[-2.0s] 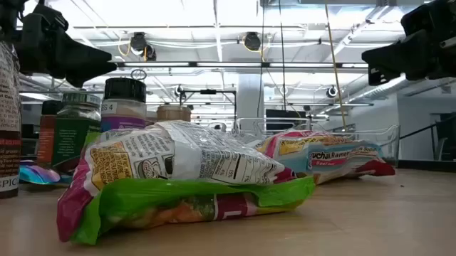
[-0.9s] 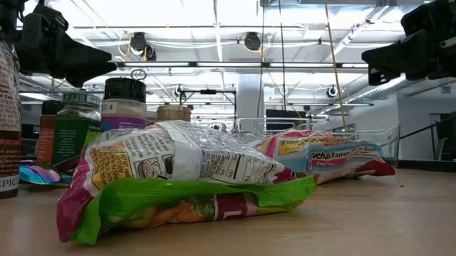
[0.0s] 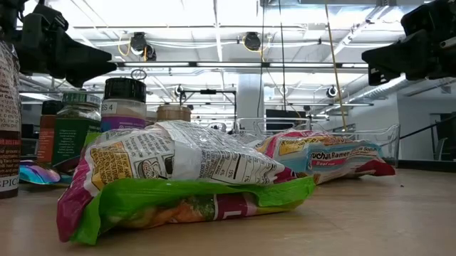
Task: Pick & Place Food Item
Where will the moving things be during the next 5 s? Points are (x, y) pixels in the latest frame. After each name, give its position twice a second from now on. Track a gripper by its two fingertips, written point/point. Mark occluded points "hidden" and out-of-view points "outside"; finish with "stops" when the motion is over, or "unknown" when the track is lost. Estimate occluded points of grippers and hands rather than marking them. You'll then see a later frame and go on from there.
robot's right gripper: (363, 50)/(363, 50) (363, 50)/(363, 50) (363, 50)/(363, 50) (363, 50)/(363, 50) (363, 50)/(363, 50) (363, 50)/(363, 50) (363, 50)/(363, 50) (363, 50)/(363, 50) (363, 49)/(363, 49) (363, 17)/(363, 17) (361, 15)/(359, 18)

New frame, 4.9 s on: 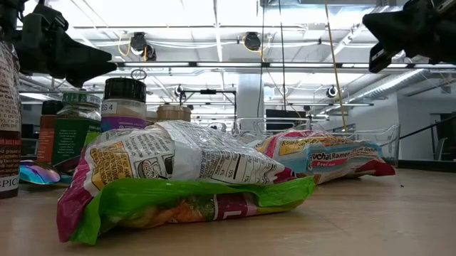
red and white ramen packet: (341, 156) (341, 156) (341, 156) (343, 156) (344, 156) (341, 152) (328, 134) (333, 159) stops
robot's right gripper: (360, 18)/(360, 18) (354, 20)/(338, 43) (349, 116)/(343, 123) (352, 139)/(348, 141) (351, 140)/(349, 141) (345, 135)/(345, 135) (325, 97)/(325, 97) (317, 26)/(317, 26) (320, 77)/(319, 80) (337, 133)/(331, 134) (337, 142)/(334, 142)

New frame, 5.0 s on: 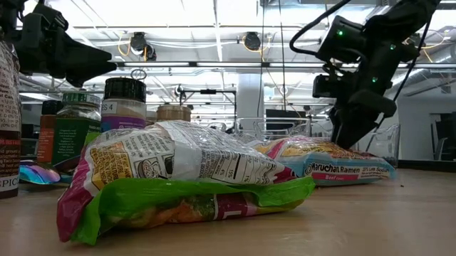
red and white ramen packet: (333, 159) (337, 156) (331, 121) (325, 97) (320, 116) (316, 131) (313, 133) (310, 126) (306, 129) (319, 151) hidden
robot's right gripper: (337, 142)/(334, 142) (335, 138)/(335, 138) (340, 105)/(340, 105) (325, 77)/(325, 77) (325, 109)/(325, 109) (319, 117)/(320, 117) (317, 119)/(317, 119) (314, 113)/(314, 113) (309, 112)/(314, 117) (308, 112)/(315, 120) (296, 68)/(295, 79)

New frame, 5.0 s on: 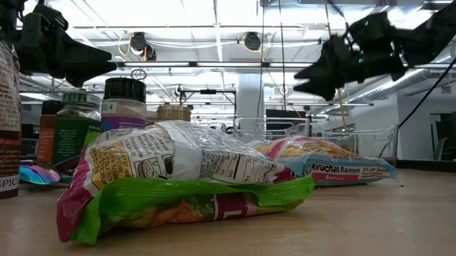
blue and pink ramen packet: (320, 161) (320, 161) (321, 162) (322, 162) (322, 160) (319, 145) (311, 110) (302, 75) (317, 88) (346, 118) (363, 136)
robot's right gripper: (296, 68)/(295, 79) (317, 48)/(300, 64) (324, 111)/(304, 118) (323, 132)/(308, 135) (319, 133)/(311, 135) (314, 126)/(314, 126) (307, 49)/(307, 49) (304, 48)/(304, 48) (323, 69)/(323, 69) (359, 101)/(359, 101) (364, 108)/(366, 108)

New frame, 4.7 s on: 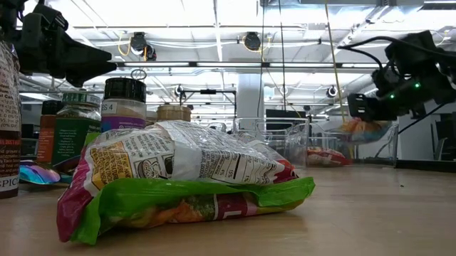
blue and pink ramen packet: (361, 131) (364, 140) (368, 150) stops
orange ramen packet: (255, 161) (255, 161) (255, 161) (255, 161) (255, 161) (255, 161) (255, 161) (256, 161) (261, 161) (276, 160) (276, 160)
robot's right gripper: (364, 107)/(365, 107) (363, 108)/(367, 108) (346, 102)/(355, 104) (323, 71)/(325, 80) (321, 58)/(318, 68) (315, 68)/(311, 76) (278, 77)/(274, 86) (248, 114)/(247, 116) (270, 142)/(264, 140) (290, 82)/(276, 95) (264, 122)/(258, 127)

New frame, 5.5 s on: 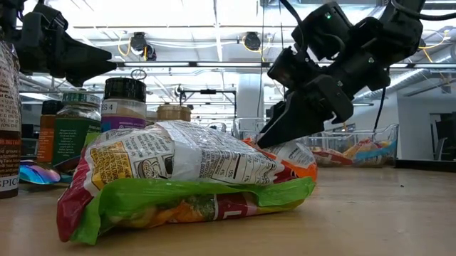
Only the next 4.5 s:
orange ramen packet: (275, 162) (275, 162) (285, 140) (297, 114) (309, 87) (311, 100) (313, 113) (316, 125) (310, 135) (307, 138)
robot's right gripper: (265, 135)/(260, 136) (264, 135)/(261, 136) (265, 130)/(264, 131) (285, 81)/(285, 81) (306, 52)/(306, 52) (311, 62)/(311, 62) (312, 75)/(312, 75) (312, 106)/(312, 106) (305, 116)/(305, 116) (304, 116)/(304, 113)

